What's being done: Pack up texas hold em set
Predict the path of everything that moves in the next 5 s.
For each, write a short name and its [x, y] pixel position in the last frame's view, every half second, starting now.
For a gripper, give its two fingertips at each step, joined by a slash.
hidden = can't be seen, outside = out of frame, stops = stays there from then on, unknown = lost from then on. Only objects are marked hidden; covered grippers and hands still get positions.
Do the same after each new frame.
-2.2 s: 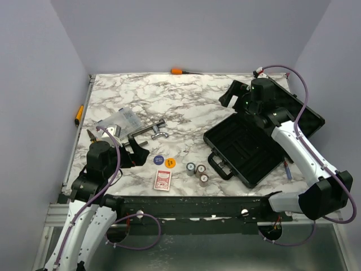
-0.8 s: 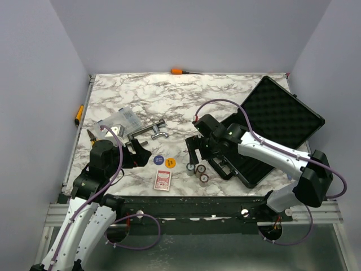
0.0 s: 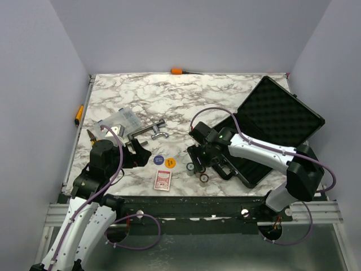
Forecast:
brown poker chip stack: [200, 171] [200, 171] hidden hidden hidden hidden [183, 148] [179, 150] [177, 152] [176, 155] [177, 156]
robot's left gripper: [134, 153]/[151, 152] [134, 153]/[151, 152] [134, 153]/[151, 152] [134, 153]/[151, 152] [134, 153]/[151, 151] [132, 153]/[149, 151] [133, 148]/[151, 151] [143, 141]/[158, 151] [162, 145]/[171, 160] [169, 147]/[177, 164] [175, 149]/[181, 165]
robot's right gripper: [196, 171]/[207, 166] [197, 173]/[207, 168] [199, 173]/[205, 170] [199, 169]/[205, 166] [196, 158]/[203, 154] [190, 147]/[197, 143] [183, 150]/[190, 147] [181, 150]/[187, 147] [179, 153]/[184, 150] [179, 156]/[183, 153] [179, 158]/[183, 156]

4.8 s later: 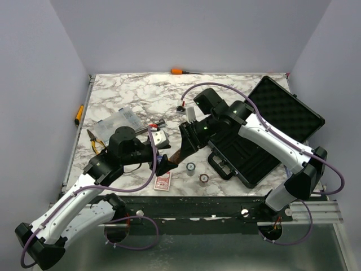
brown poker chip stack: [177, 156] [177, 156] [177, 156] [178, 158] [179, 156] [181, 148] [190, 131] [204, 117] [212, 112] hidden hidden
robot's left gripper: [172, 148]/[179, 165] [178, 154]/[181, 164] [181, 157]/[183, 164] [180, 159]/[183, 166] [178, 159]/[182, 165] [179, 151]/[184, 155] [187, 134]/[193, 137] [201, 122]/[207, 124] [207, 115]/[214, 117] [213, 109]/[220, 111] [217, 117]/[223, 119]
robot's right gripper: [180, 158]/[184, 155] [179, 159]/[183, 157] [180, 160]/[184, 157] [179, 160]/[189, 152] [184, 149]/[199, 139] [191, 137]/[208, 128] [201, 125]/[222, 117] [214, 112]/[238, 108] [225, 116]/[249, 116] [230, 124]/[253, 126] [232, 123]/[255, 126]

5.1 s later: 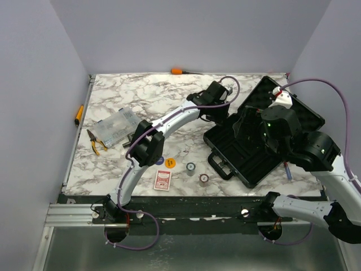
brown poker chip stack: hidden hidden hidden [226, 128] [226, 128] hidden [226, 128] [226, 128] [227, 127] [233, 124] [233, 123]
robot's left gripper: [219, 121]/[225, 123] [222, 125]/[228, 127] [221, 125]/[228, 127] [220, 112]/[234, 116] [183, 116]/[201, 121] [146, 141]/[166, 144] [132, 146]/[153, 148] [129, 152]/[149, 152] stops
robot's right gripper: [234, 123]/[257, 127] [242, 123]/[264, 128] [244, 124]/[266, 129] [248, 124]/[269, 131] [223, 133]/[240, 136] [218, 132]/[228, 134] [219, 133]/[223, 134] [215, 133]/[217, 134] [221, 126]/[223, 127] [225, 120]/[227, 121] [220, 106]/[235, 109]

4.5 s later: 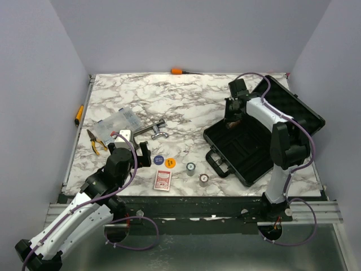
robot's left gripper: [130, 151]/[150, 150] [130, 150]/[150, 150] [135, 152]/[154, 153] [143, 147]/[163, 148] [155, 146]/[173, 146] [170, 155]/[187, 158] [181, 160]/[196, 165] [184, 163]/[196, 168] [186, 165]/[196, 169] [188, 167]/[195, 169] [189, 166]/[196, 169]
robot's right gripper: [225, 121]/[227, 121] [220, 107]/[234, 109] [232, 113]/[250, 119] [240, 123]/[258, 132] [240, 131]/[258, 141] [239, 132]/[256, 142] [238, 135]/[255, 146] [239, 137]/[256, 147] stops

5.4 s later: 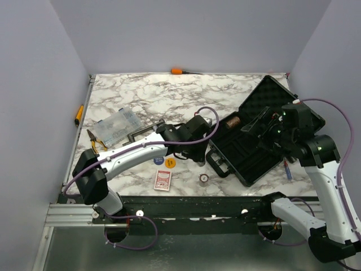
grey-green poker chip stack: [200, 160] [217, 139] [222, 135] [227, 131] [231, 128] [231, 128] [231, 127] [231, 125] [229, 122] [224, 127] [222, 129]
robot's left gripper: [197, 157]/[204, 160] [211, 136]/[218, 138] [218, 131]/[224, 133] [227, 126]/[233, 130] [229, 124]/[235, 127] [230, 124]/[236, 127] [229, 127]/[235, 130] [218, 131]/[233, 141] [191, 134]/[208, 142] [163, 146]/[181, 149] [155, 158]/[173, 161]
robot's right gripper: [244, 127]/[259, 142] [241, 128]/[245, 150] [236, 119]/[234, 141] [233, 116]/[231, 133] [233, 119]/[231, 131] [232, 121]/[231, 130] [232, 123]/[232, 131] [233, 120]/[233, 129] [231, 115]/[233, 123] [224, 122]/[228, 129] [219, 123]/[223, 129]

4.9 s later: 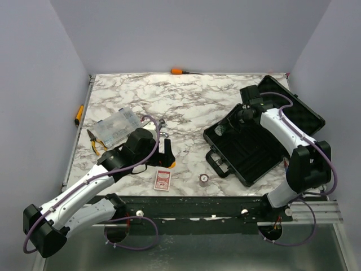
robot's left gripper: [157, 155]/[175, 158] [152, 159]/[170, 162] [149, 162]/[167, 165] [146, 162]/[165, 166] stops
robot's right gripper: [220, 125]/[225, 130] [217, 124]/[222, 129] [220, 126]/[225, 131] [222, 127]/[226, 133] [222, 127]/[226, 133] [221, 116]/[228, 125] [218, 124]/[220, 126] [213, 133]/[214, 134] [214, 130]/[215, 131] [215, 127]/[217, 127] [209, 113]/[223, 119]

